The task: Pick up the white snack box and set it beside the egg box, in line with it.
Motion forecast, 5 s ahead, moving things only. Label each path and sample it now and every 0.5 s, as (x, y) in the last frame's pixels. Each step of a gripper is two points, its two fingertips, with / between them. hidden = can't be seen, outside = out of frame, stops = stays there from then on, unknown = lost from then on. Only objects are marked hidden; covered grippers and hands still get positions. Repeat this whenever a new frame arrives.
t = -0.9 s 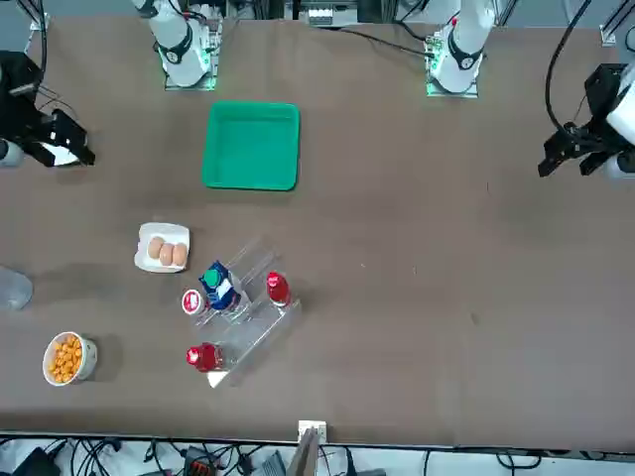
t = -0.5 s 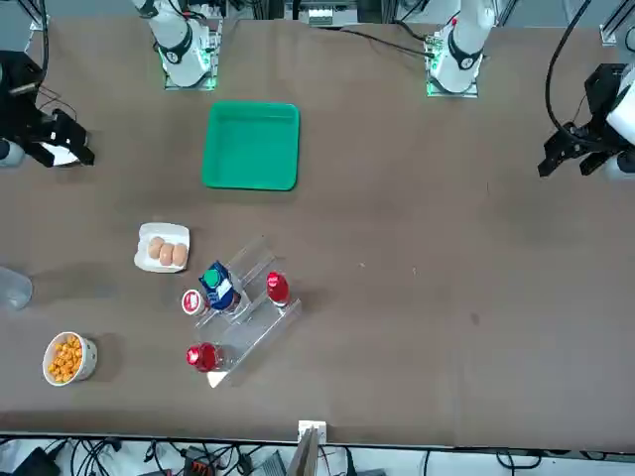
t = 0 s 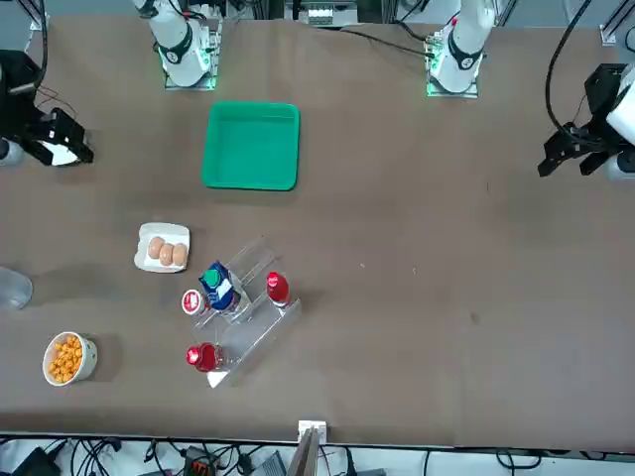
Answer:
left gripper: (91, 161)/(50, 164) (80, 126)/(42, 126) (61, 112)/(32, 114) (58, 110)/(35, 112) (74, 119)/(50, 118) (85, 129)/(60, 127) (90, 137)/(64, 135) (92, 144)/(65, 142) (93, 147)/(65, 146) (92, 148)/(65, 148) (86, 142)/(60, 143)

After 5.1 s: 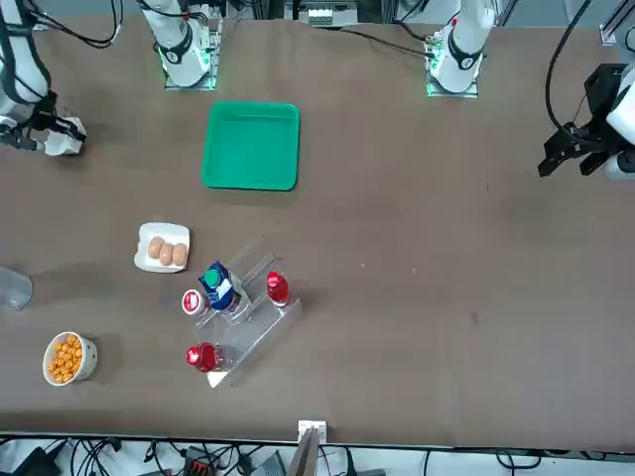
white snack box: (63, 137) (42, 148) (61, 218) (85, 246) (89, 244) (93, 243) stops
left gripper: (84, 140)/(59, 142) (62, 146)/(39, 146) (85, 215)/(62, 219) (107, 245)/(82, 251) (112, 243)/(86, 250) (116, 242)/(90, 250) (115, 244)/(88, 247) (99, 232)/(71, 229) (85, 189)/(46, 192) (86, 180)/(47, 183) (88, 159)/(49, 163)

